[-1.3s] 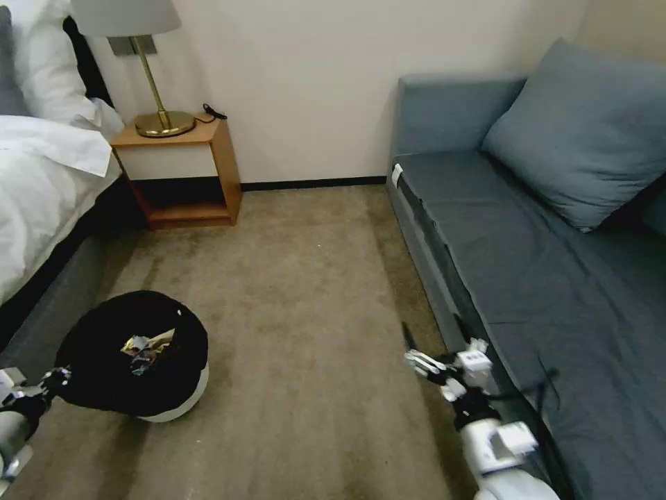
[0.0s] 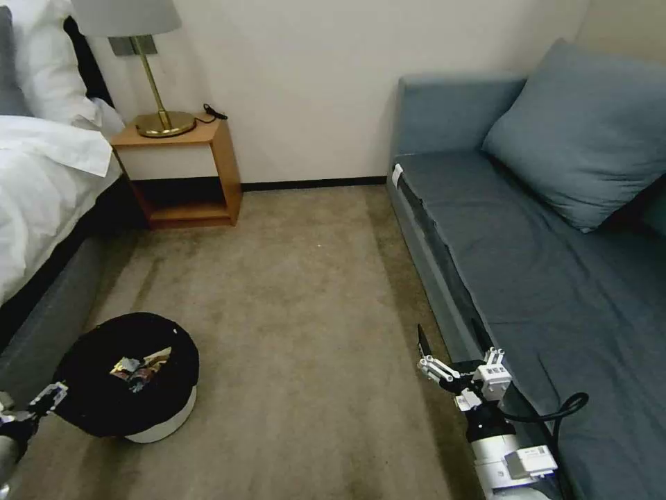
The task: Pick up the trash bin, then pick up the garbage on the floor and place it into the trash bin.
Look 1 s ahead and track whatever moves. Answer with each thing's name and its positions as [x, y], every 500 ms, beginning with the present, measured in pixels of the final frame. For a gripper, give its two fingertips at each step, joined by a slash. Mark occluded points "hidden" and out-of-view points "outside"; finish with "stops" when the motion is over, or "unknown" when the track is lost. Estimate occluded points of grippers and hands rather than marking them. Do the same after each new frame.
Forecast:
robot's left gripper: [44, 400]/[68, 377] [49, 349]/[101, 327] [103, 325]/[167, 321]

